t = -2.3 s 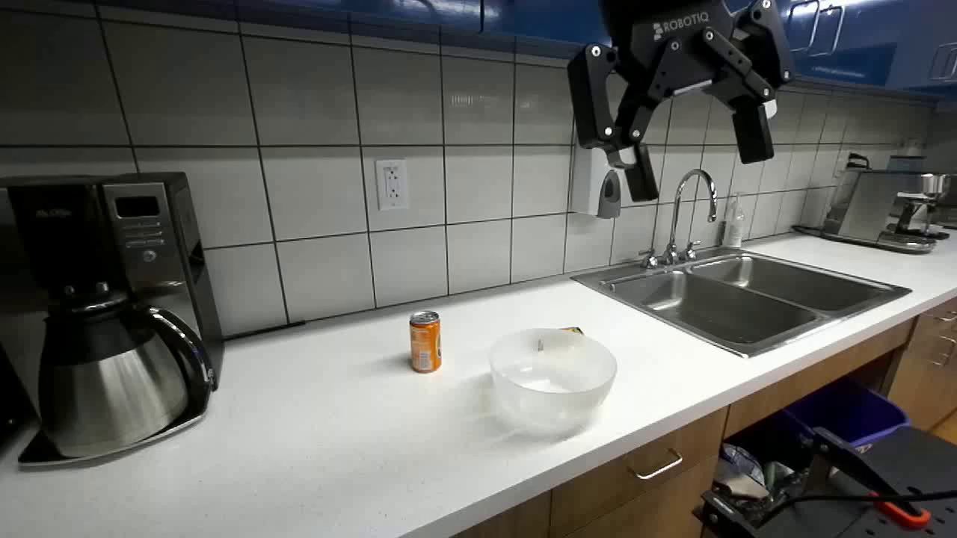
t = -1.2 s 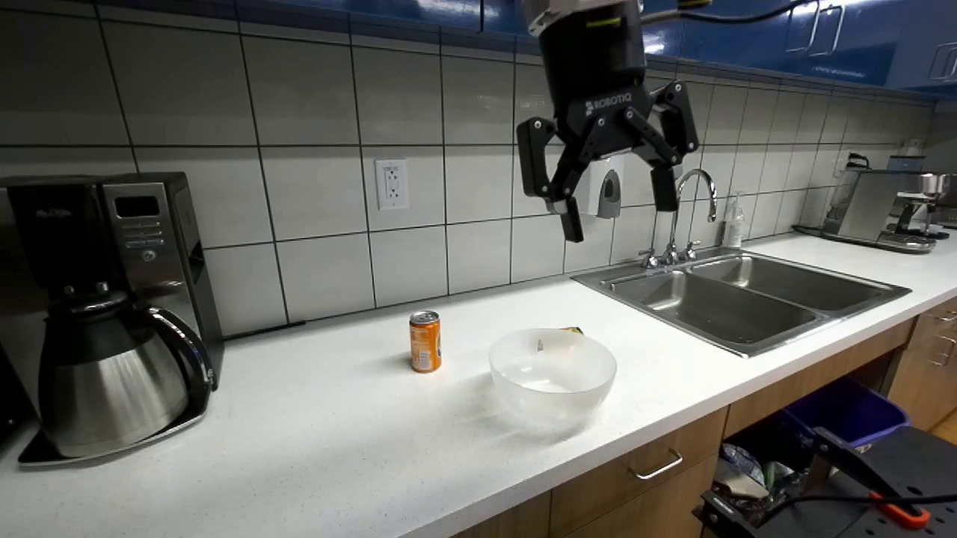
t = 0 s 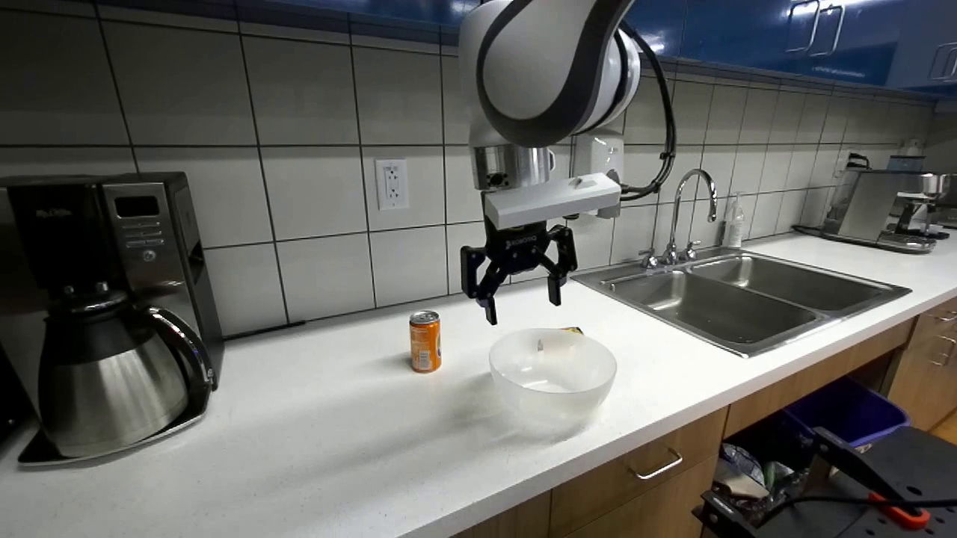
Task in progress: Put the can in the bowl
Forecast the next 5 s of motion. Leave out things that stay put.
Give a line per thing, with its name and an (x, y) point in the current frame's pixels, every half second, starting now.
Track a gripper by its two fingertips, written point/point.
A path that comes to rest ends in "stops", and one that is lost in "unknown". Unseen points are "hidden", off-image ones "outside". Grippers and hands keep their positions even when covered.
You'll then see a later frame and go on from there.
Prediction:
gripper: (551, 302)/(495, 321) (513, 309)/(460, 322) (481, 314)/(430, 321) (466, 312)/(417, 318) (457, 312)/(410, 318) (452, 317)/(407, 322) (450, 327)/(405, 333) (444, 330)/(399, 336) (443, 331)/(397, 339) (457, 333)/(413, 342) (457, 333)/(413, 342)

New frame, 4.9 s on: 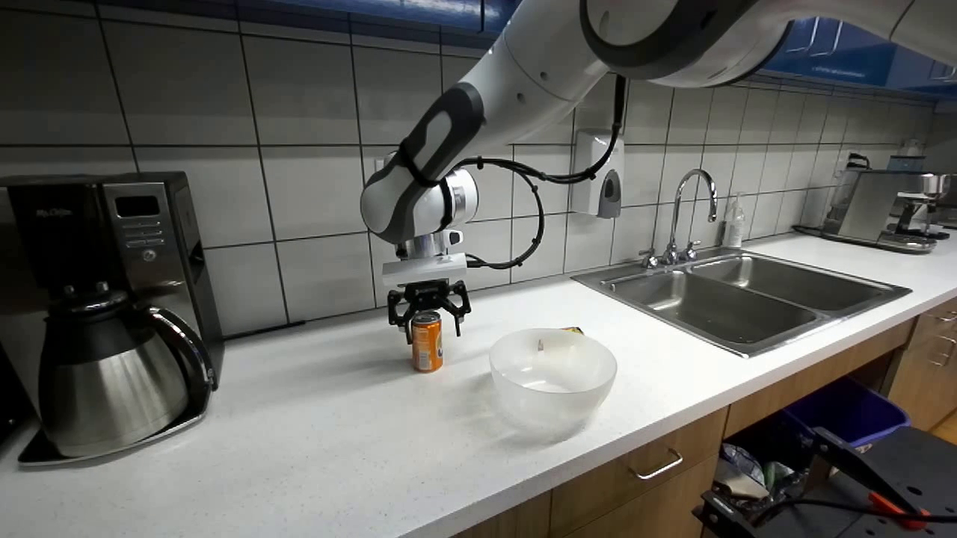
orange soda can: (426, 341) (426, 341) (426, 341) (425, 337) (424, 323) (432, 302) (456, 298) (482, 299) (511, 309) (537, 328) (546, 361)
gripper: (457, 333)/(413, 342) (456, 334)/(412, 342) (448, 337)/(408, 345) (444, 338)/(414, 344) (440, 321)/(409, 326) (447, 301)/(416, 304) (471, 293)/(438, 296) (501, 298)/(467, 302) (529, 308)/(494, 313) (556, 327)/(521, 332) (564, 360)/(529, 368)

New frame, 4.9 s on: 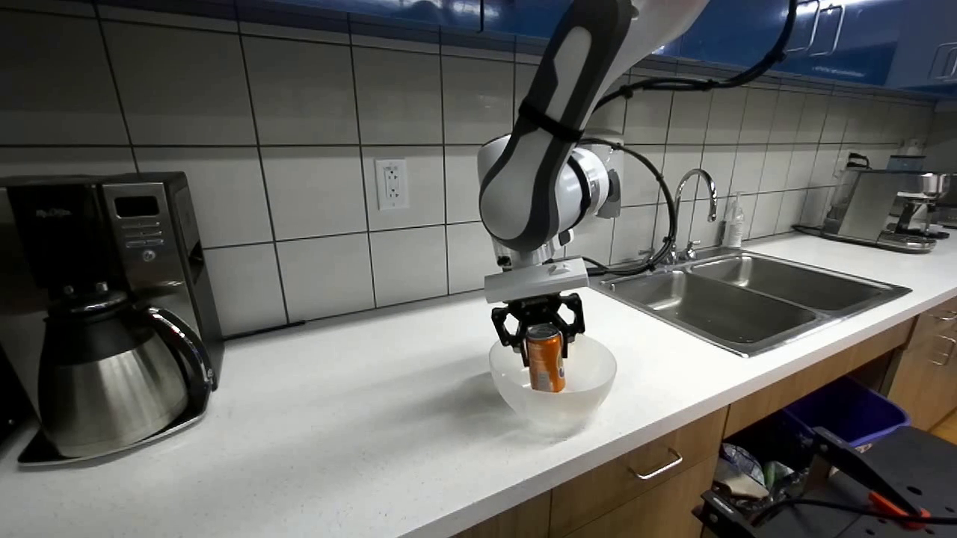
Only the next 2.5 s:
gripper: (564, 357)/(528, 364) (565, 367)/(528, 375) (568, 354)/(517, 365) (560, 326)/(509, 333) (554, 308)/(500, 315) (555, 320)/(496, 330)

